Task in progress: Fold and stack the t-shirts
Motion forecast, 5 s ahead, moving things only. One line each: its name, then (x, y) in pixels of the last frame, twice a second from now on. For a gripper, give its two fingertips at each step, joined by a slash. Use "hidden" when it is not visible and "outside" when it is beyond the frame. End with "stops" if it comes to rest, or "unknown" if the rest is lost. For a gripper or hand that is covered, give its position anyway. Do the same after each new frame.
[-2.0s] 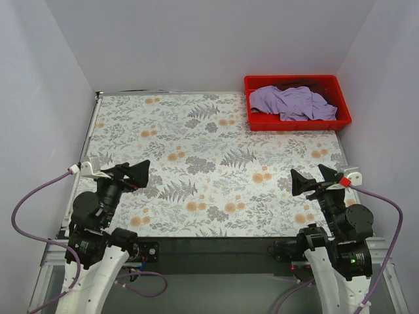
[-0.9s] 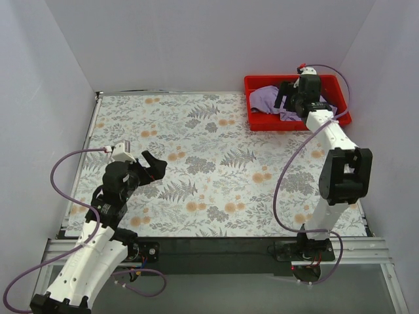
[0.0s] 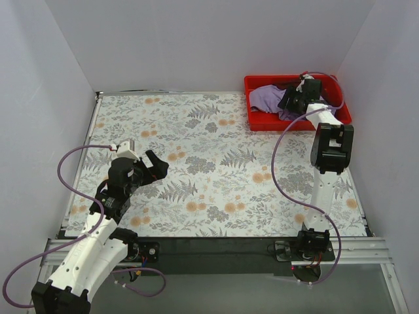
purple t-shirt: (292, 103) (292, 103) (299, 96) (276, 114) (253, 132) (234, 147) (234, 147) (234, 147) (240, 147) (254, 153) (258, 156)
robot's left gripper: (156, 175)/(165, 158) (156, 175)/(165, 158) (155, 174)/(164, 157) (153, 173)/(162, 156) (150, 173)/(158, 156) (152, 177)/(161, 159) (152, 177)/(161, 159) (152, 177)/(161, 159) (153, 177)/(161, 159) (158, 181)/(167, 163) (173, 202)/(184, 186)
robot's right gripper: (279, 104)/(290, 107) (281, 103)/(281, 103) (298, 56)/(298, 56) (211, 117)/(211, 117) (179, 171)/(192, 159) (270, 163)/(287, 165) (280, 149)/(295, 152) (284, 150)/(291, 151) (298, 152)/(298, 152) (319, 164)/(319, 164) (310, 171)/(310, 171)

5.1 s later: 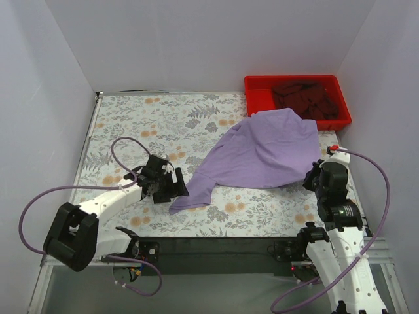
purple t-shirt: (258, 156) (257, 152) (251, 138) (242, 161) (243, 164) (243, 164) (243, 164) (240, 160) (222, 113) (184, 164) (226, 216)
robot's left gripper: (176, 204)/(187, 189) (192, 186)/(192, 186) (158, 125)/(158, 125) (152, 181)/(164, 167) (167, 199)/(176, 187) (171, 213)/(178, 205) (174, 213)/(179, 209) (173, 204)/(173, 204) (125, 90)/(125, 90) (23, 95)/(23, 95) (91, 87)/(91, 87)
robot's right gripper: (309, 172)/(309, 172) (307, 172)/(307, 172) (332, 140)/(332, 140) (316, 172)/(316, 172) (307, 173)/(307, 173) (298, 176)/(298, 176) (298, 175)/(298, 175) (298, 174)/(298, 174) (321, 125)/(321, 125) (397, 121)/(397, 121) (353, 110)/(353, 110)

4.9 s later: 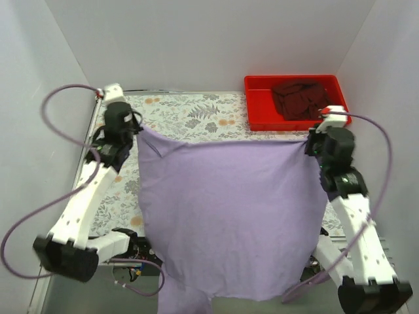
purple t-shirt: (227, 217) (222, 212) (221, 197) (221, 196) (221, 198) (220, 203) (220, 206) stops
robot's left gripper: (135, 118)/(135, 118) (152, 130)/(152, 130) (158, 113)/(158, 113) (158, 116)/(158, 116) (156, 130)/(156, 130) (160, 150)/(160, 150) (161, 159)/(161, 159) (163, 183)/(163, 183) (165, 174)/(165, 174) (167, 154)/(167, 154) (167, 150)/(167, 150)
robot's right gripper: (311, 134)/(311, 134) (298, 145)/(298, 145) (301, 132)/(301, 132) (299, 130)/(299, 130) (302, 134)/(302, 134) (302, 150)/(302, 150) (304, 155)/(304, 155) (297, 170)/(307, 173) (258, 160)/(272, 159) (196, 177)/(204, 168) (182, 182)/(187, 175)

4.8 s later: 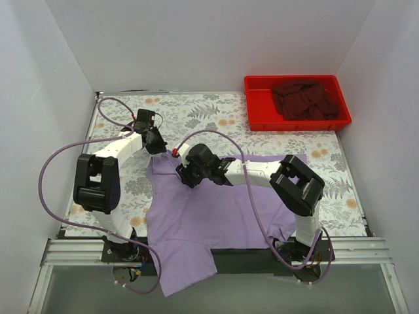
purple t-shirt: (219, 207) (219, 207) (219, 207) (219, 207) (219, 207) (219, 207) (219, 207) (219, 207) (214, 203) stops
robot's left gripper: (167, 149)/(167, 149) (167, 149)/(167, 149) (167, 150)/(167, 150) (160, 160)/(160, 160) (161, 186)/(161, 186) (163, 194)/(163, 194) (155, 186)/(157, 175) (152, 166)/(155, 159) (145, 163)/(145, 163) (140, 158)/(140, 157) (140, 158)/(140, 157)
robot's right gripper: (182, 181)/(188, 173) (183, 180)/(186, 175) (185, 175)/(185, 175) (188, 172)/(188, 172) (198, 188)/(198, 188) (199, 192)/(200, 192) (211, 184)/(221, 171) (289, 156)/(302, 159) (299, 162)/(308, 168) (295, 155)/(301, 159) (288, 164)/(293, 168)

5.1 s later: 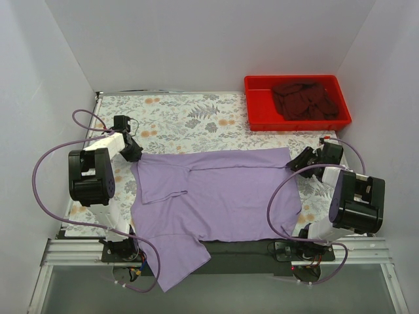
robot's left gripper: (140, 158)/(140, 157) (140, 158)/(140, 158) (140, 158)/(140, 158) (140, 160)/(142, 155) (149, 165)/(155, 155) (144, 193)/(147, 184) (148, 191)/(148, 191) (148, 186)/(148, 186) (148, 185)/(148, 185) stops
robot's right gripper: (288, 164)/(292, 168) (288, 164)/(290, 166) (294, 163)/(294, 163) (293, 164)/(298, 167) (266, 156)/(274, 156) (232, 177)/(237, 176) (253, 165)/(261, 166) (270, 165)/(278, 167) (273, 167)/(281, 168) (289, 165)/(296, 168) (289, 164)/(295, 168)

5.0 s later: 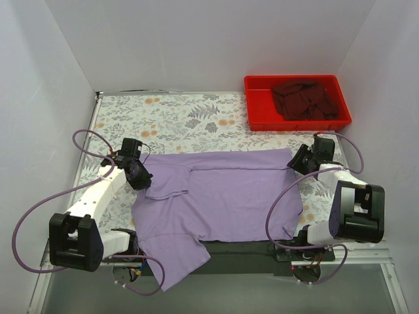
purple t-shirt: (211, 201) (211, 201) (211, 201) (211, 201) (211, 200) (215, 185) (216, 182) stops
robot's left gripper: (150, 184)/(150, 184) (150, 184)/(150, 184) (150, 184)/(150, 183) (146, 177)/(149, 168) (146, 158)/(146, 156) (154, 138)/(154, 135) (140, 152)/(142, 140) (144, 196)/(147, 188) (142, 205)/(144, 199) (141, 213)/(143, 206) (145, 209)/(145, 208)
robot's right gripper: (289, 164)/(295, 168) (290, 165)/(296, 169) (295, 163)/(300, 168) (285, 153)/(291, 156) (282, 154)/(285, 156) (289, 139)/(291, 141) (286, 139)/(295, 144) (259, 172)/(271, 172) (258, 178)/(269, 178) stops

